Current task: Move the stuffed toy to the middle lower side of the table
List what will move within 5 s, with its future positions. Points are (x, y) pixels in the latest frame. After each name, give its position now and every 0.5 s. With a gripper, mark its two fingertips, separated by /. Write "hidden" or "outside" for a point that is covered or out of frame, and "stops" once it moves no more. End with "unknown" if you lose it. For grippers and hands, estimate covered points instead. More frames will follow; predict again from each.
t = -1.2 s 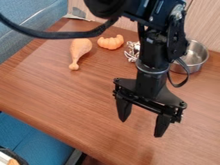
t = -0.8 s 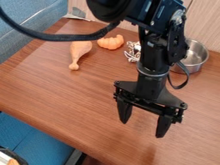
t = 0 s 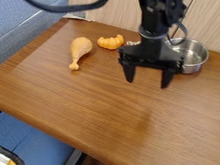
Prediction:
leopard-print stuffed toy: (138, 52) (139, 52) (141, 51) (143, 48) (143, 49) (131, 59) (113, 75) (95, 90) (85, 99) (86, 97) (88, 97)
black robot gripper: (130, 82)/(164, 88) (127, 67)/(155, 68) (131, 60)/(156, 59) (136, 58)/(153, 58) (136, 60)/(150, 60) (124, 71)/(139, 70) (105, 88)/(122, 86) (86, 105)/(105, 103) (74, 114)/(97, 111) (72, 109)/(103, 107) (75, 99)/(107, 99)

